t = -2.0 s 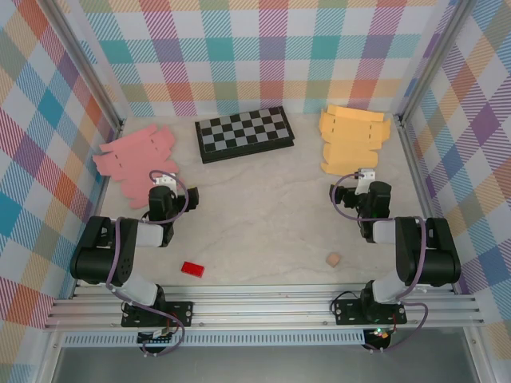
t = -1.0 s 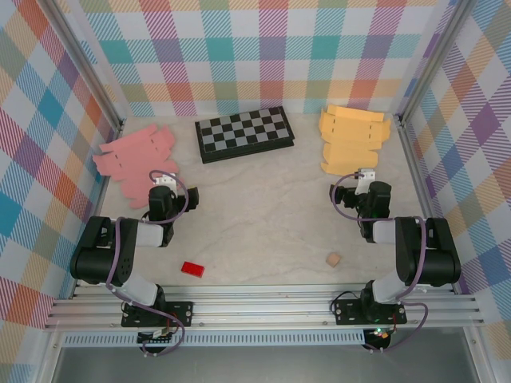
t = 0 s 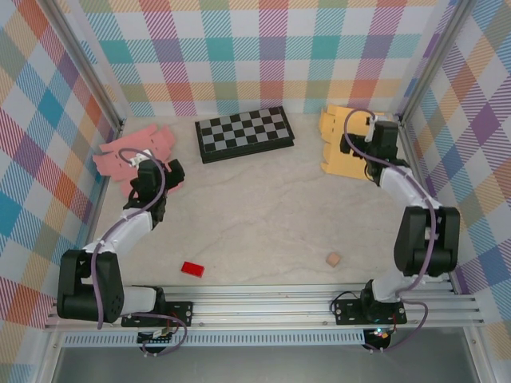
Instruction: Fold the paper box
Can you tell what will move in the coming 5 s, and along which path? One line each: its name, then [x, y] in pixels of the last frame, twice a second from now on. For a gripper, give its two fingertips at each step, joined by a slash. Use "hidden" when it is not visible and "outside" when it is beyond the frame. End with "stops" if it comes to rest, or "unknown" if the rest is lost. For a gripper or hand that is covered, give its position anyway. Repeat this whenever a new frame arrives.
yellow paper box blank: [353, 140] [353, 140] [352, 143] [347, 164] [340, 177] [333, 191] [331, 196] [331, 196] [322, 191] [292, 174] [271, 171]
robot's left gripper: [145, 177]/[171, 164] [173, 177]/[198, 165] [186, 183]/[211, 173] [187, 189]/[212, 178] [194, 195]/[219, 185] [225, 198]/[249, 193] [268, 181]/[287, 178] [289, 179]/[305, 177] [298, 180]/[298, 180] [272, 155]/[272, 155] [231, 160]/[231, 160]
robot's right gripper: [347, 139]/[375, 142] [336, 145]/[359, 152] [336, 157]/[360, 164] [331, 182]/[356, 187] [317, 216]/[344, 217] [314, 194]/[343, 195] [322, 189]/[351, 189] [320, 190]/[348, 191] [320, 189]/[349, 191] [314, 157]/[337, 149] [289, 161]/[295, 141]

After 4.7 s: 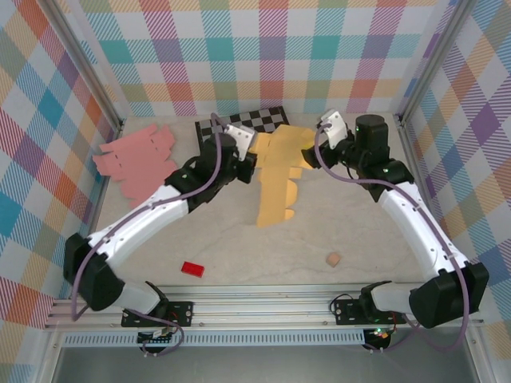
yellow paper box blank: [279, 168] [266, 173] [255, 178] [259, 181] [258, 184] [255, 182] [263, 185] [269, 192] [268, 195] [265, 198] [263, 199]
robot's left gripper: [254, 154]/[254, 154] [222, 165]/[222, 165] [223, 168]/[223, 168] [226, 169]/[226, 169] [227, 170]/[227, 170] [214, 171]/[225, 177] [210, 150]/[229, 163] [236, 155]/[250, 172] [248, 159]/[260, 176] [258, 170]/[265, 184] [264, 181]/[264, 181]
robot's right gripper: [303, 147]/[322, 131] [288, 162]/[292, 141] [287, 150]/[291, 133] [286, 146]/[289, 131] [287, 147]/[287, 141] [290, 154]/[290, 153] [302, 162]/[302, 162] [304, 163]/[304, 162] [301, 166]/[301, 166] [299, 174]/[299, 173] [298, 178]/[298, 178]

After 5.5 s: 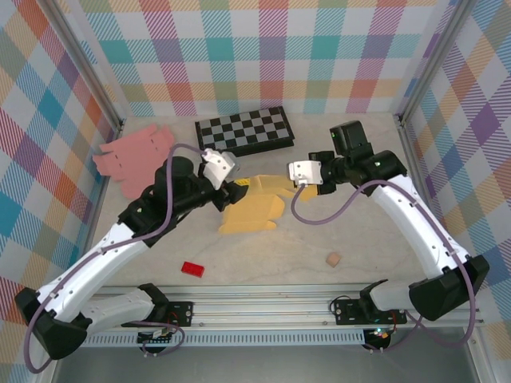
yellow paper box blank: [261, 200] [268, 201] [269, 201] [266, 200] [268, 204] [271, 209] [274, 215] [274, 225] [279, 230] [277, 221] [278, 220]
robot's left gripper: [239, 168]/[249, 179] [196, 169]/[212, 171] [226, 184]/[234, 187] [234, 192]/[242, 195] [245, 192]/[250, 196] [248, 195]/[250, 197] [231, 187]/[242, 197] [216, 196]/[229, 201] [220, 207]/[231, 212] [226, 215]/[236, 219] [232, 212]/[240, 215]
robot's right gripper: [299, 176]/[299, 176] [304, 178]/[304, 177] [309, 177]/[309, 176] [307, 177]/[307, 177] [306, 177]/[306, 176] [306, 177]/[306, 176] [304, 179]/[304, 179] [294, 193]/[294, 192] [290, 191]/[290, 190] [289, 187]/[289, 187] [288, 185]/[288, 185]

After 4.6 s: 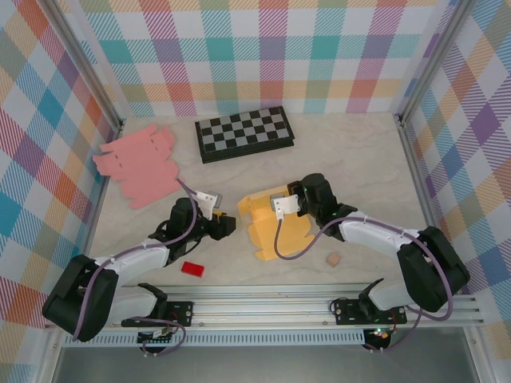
yellow paper box blank: [277, 221] [278, 220] [282, 223] [280, 219] [278, 215] [276, 211] stops
robot's left gripper: [227, 216]/[237, 219] [233, 211]/[241, 215] [238, 211]/[246, 214] [243, 207]/[250, 211] [239, 200]/[249, 205] [223, 189]/[235, 193] [225, 198]/[236, 202] [241, 198]/[250, 203] [244, 197]/[254, 201] stops
robot's right gripper: [289, 187]/[289, 187] [288, 185]/[288, 185] [289, 186]/[289, 185] [290, 180]/[290, 179] [286, 177]/[286, 177] stops

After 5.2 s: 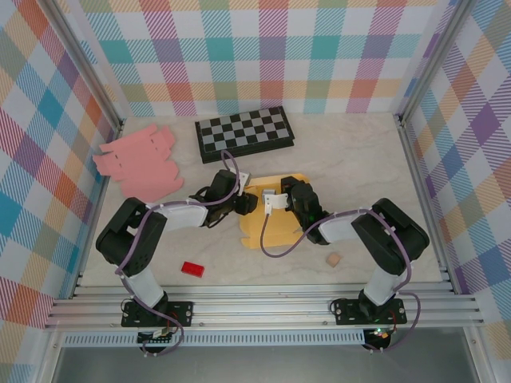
yellow paper box blank: [273, 210] [272, 211] [268, 211] [266, 211] [264, 211] [262, 211] [262, 212] [264, 214] stops
robot's left gripper: [244, 196]/[255, 200] [240, 195]/[250, 198] [242, 194]/[245, 195] [239, 190]/[242, 190] [240, 191]/[243, 192] [237, 192]/[241, 193] [238, 194]/[241, 195] [240, 194]/[243, 195] [246, 195]/[248, 197] [241, 200]/[248, 203] [223, 199]/[234, 202]
robot's right gripper: [283, 179]/[283, 179] [283, 180]/[283, 180] [284, 181]/[284, 180] [284, 182]/[284, 181] [283, 186]/[283, 185] [284, 194]/[285, 189] [295, 164]/[305, 155] [286, 179]/[295, 173] [277, 193]/[284, 187] stops

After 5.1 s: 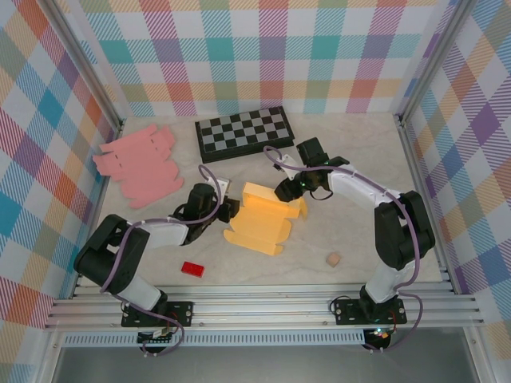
yellow paper box blank: [263, 216] [263, 215] [263, 214] [264, 213] [263, 211] [263, 211] [263, 211] [262, 211] [261, 210] [259, 209] [255, 208]
robot's left gripper: [227, 198]/[237, 201] [241, 196]/[249, 199] [247, 191]/[248, 192] [248, 190]/[249, 190] [244, 191]/[245, 191] [243, 191]/[244, 191] [243, 191]/[244, 191] [242, 191]/[243, 191] [242, 192]/[243, 192] [233, 191]/[234, 191] [228, 194]/[229, 194]
robot's right gripper: [277, 194]/[284, 188] [277, 194]/[284, 188] [276, 194]/[283, 188] [276, 192]/[285, 185] [283, 174]/[296, 172] [278, 182]/[290, 185] [279, 186]/[290, 190] [278, 187]/[283, 190] [281, 189]/[284, 191] [281, 194]/[287, 196] [279, 192]/[283, 192]

